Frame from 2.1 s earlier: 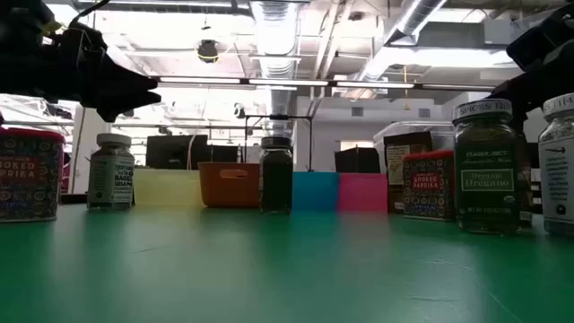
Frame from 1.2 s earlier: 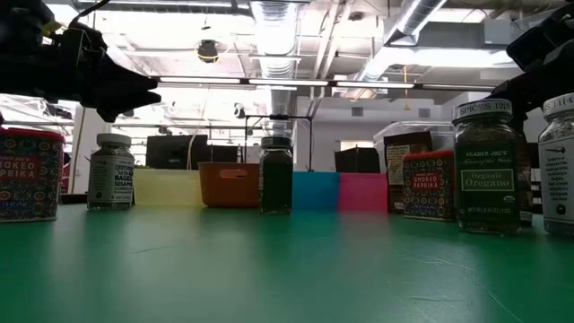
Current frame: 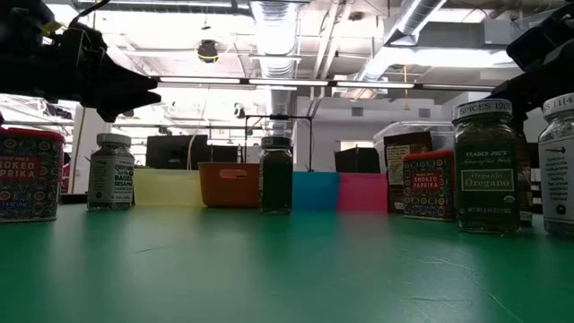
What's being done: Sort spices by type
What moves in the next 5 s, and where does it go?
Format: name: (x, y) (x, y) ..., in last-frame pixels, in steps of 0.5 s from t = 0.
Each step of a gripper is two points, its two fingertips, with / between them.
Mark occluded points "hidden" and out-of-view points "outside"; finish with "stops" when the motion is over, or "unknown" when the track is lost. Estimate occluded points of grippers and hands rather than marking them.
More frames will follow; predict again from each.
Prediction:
robot's left gripper: (158, 101)/(155, 90) (158, 101)/(156, 90) (158, 103)/(156, 87) (151, 59)/(144, 37) (136, 7)/outside (141, 17)/outside (162, 72)/(159, 59) (143, 102)/(131, 92) (132, 130)/(117, 125) (130, 133)/(109, 129) (133, 146)/(104, 143)
robot's right gripper: (510, 86)/(482, 105) (510, 86)/(482, 105) (504, 86)/(475, 99) (502, 79)/(472, 87) outside outside outside/(440, 18) (398, 15)/(390, 40) (356, 47)/(356, 68) (341, 46)/(341, 66) (341, 46)/(341, 67)

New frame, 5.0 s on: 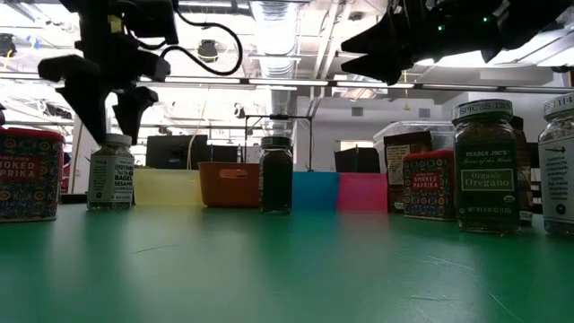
white-lidded bagel seasoning jar: (111, 172) (111, 172) (119, 162) (151, 127) (164, 141) (178, 156) (182, 167) (181, 176) stops
robot's left gripper: (133, 146)/(104, 143) (126, 163)/(99, 164) (120, 167)/(104, 168) (160, 118)/(151, 116) (177, 140)/(174, 140) (180, 158)/(179, 159) (182, 163)/(181, 164) (180, 169)/(179, 173) (186, 140)/(184, 143) (211, 107)/(203, 107) (215, 96)/(201, 93)
robot's right gripper: (341, 46)/(341, 67) (341, 45)/(341, 66) (341, 45)/(341, 65) (341, 44)/(341, 65) (342, 53)/(342, 73) (348, 52)/(347, 73) (349, 45)/(346, 67) (349, 44)/(346, 67) (348, 43)/(346, 65) (371, 54)/(368, 77) (463, 13)/(436, 51)

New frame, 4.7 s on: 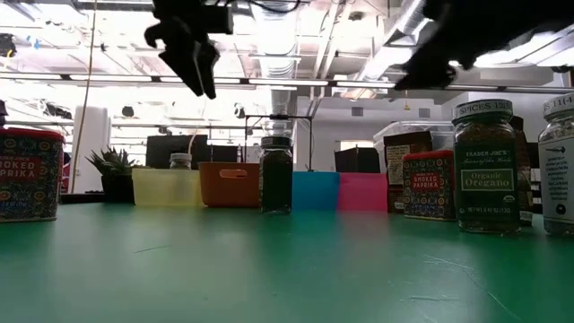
white-lidded bagel seasoning jar: (565, 166) (567, 166) (568, 165) (570, 165) (566, 165) (565, 165) (565, 165) (564, 142) (523, 68) (390, 59) (286, 130)
robot's left gripper: (213, 99)/(201, 97) (210, 96)/(196, 90) (210, 95)/(201, 92) (209, 96)/(201, 92) (208, 96)/(200, 92) (206, 97)/(198, 93) (206, 97)/(198, 94) (208, 96)/(201, 92) (214, 93)/(205, 90) (219, 77)/(210, 71) (190, 71)/(181, 60)
robot's right gripper: (401, 66)/(394, 87) (513, 16)/(476, 58) outside/(543, 93) outside/(562, 111) outside/(555, 98) outside/(556, 88) outside/(549, 134) outside/(563, 146) outside/(554, 39) (387, 41)/(376, 54) (281, 115)/(274, 120)

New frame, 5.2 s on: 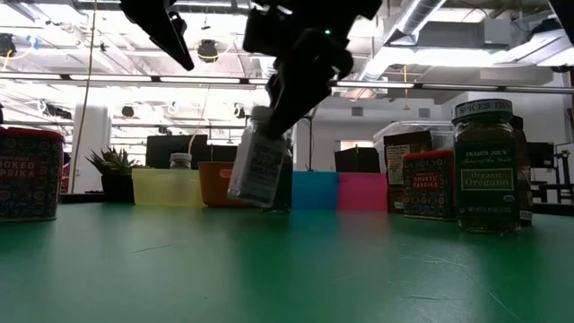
white-lidded bagel seasoning jar: (259, 158) (258, 170) (258, 170) (258, 170) (258, 170) (258, 170) (235, 143) (195, 115) (173, 148) (163, 176) (164, 177)
robot's left gripper: (192, 69)/(183, 58) (192, 71)/(182, 59) (221, 84)/(214, 69) (259, 120)/(253, 110) (269, 126)/(266, 119) (271, 148)/(272, 144) (246, 115)/(242, 104) (198, 94)/(205, 95) (179, 130)/(190, 132) (167, 159)/(180, 160) (177, 135)/(193, 137)
robot's right gripper: (268, 137)/(262, 141) (281, 109)/(273, 119) (357, 101)/(354, 110) (359, 62)/(367, 71) (353, 48)/(361, 59) (355, 40)/(361, 52) (356, 42)/(362, 55) (353, 37)/(360, 51) stops

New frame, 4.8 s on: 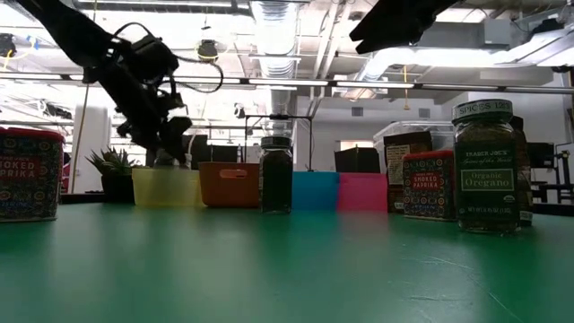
red smoked paprika tin: (26, 175) (26, 175) (26, 175) (26, 175) (26, 175) (26, 175) (27, 176) (55, 168) (117, 144) (180, 146) (242, 147)
robot's left gripper: (169, 156)/(185, 158) (189, 117)/(199, 116) (137, 99)/(129, 75) (68, 118)/(58, 106) (51, 114)/(32, 99) (32, 133)/(15, 122) (38, 149)/(19, 136) (40, 159)/(25, 156) (131, 134)/(129, 128) (211, 99)/(216, 95) (242, 136)/(244, 137)
robot's right gripper: (350, 37)/(356, 51) (351, 39)/(357, 52) (358, 66)/(366, 75) (348, 53)/(357, 62) (345, 54)/(355, 63) (344, 53)/(354, 61) (344, 53)/(353, 60) (344, 53)/(353, 60) (344, 52)/(353, 60) (344, 53)/(353, 61) (347, 59)/(356, 66)

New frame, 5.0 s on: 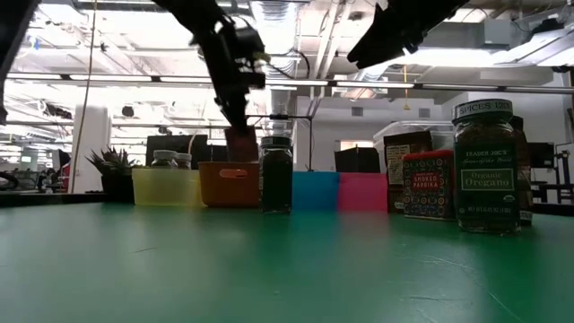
red smoked paprika tin: (242, 147) (241, 163) (241, 179) (240, 186) stops
red smoked paprika tin: (430, 185) (430, 185) (430, 185) (430, 185) (430, 185) (430, 185) (430, 185) (433, 185) (435, 184) (430, 181) (420, 177)
robot's left gripper: (242, 136)/(244, 137) (241, 164)/(240, 166) (247, 147)/(245, 151) (250, 111)/(246, 106) (232, 82)/(218, 75) (217, 108)/(206, 108) (213, 109)/(203, 110) (212, 122)/(205, 122) (212, 134)/(205, 133) (208, 143)/(201, 143) (209, 142)/(201, 144)
robot's right gripper: (347, 59)/(356, 66) (358, 73)/(366, 81) (359, 75)/(366, 82) (393, 49)/(399, 56) (410, 40)/(415, 55) (370, 84)/(380, 95) (414, 136)/(428, 139) (423, 158)/(436, 157) (427, 164)/(440, 162) (425, 166)/(438, 165) (427, 189)/(434, 186)

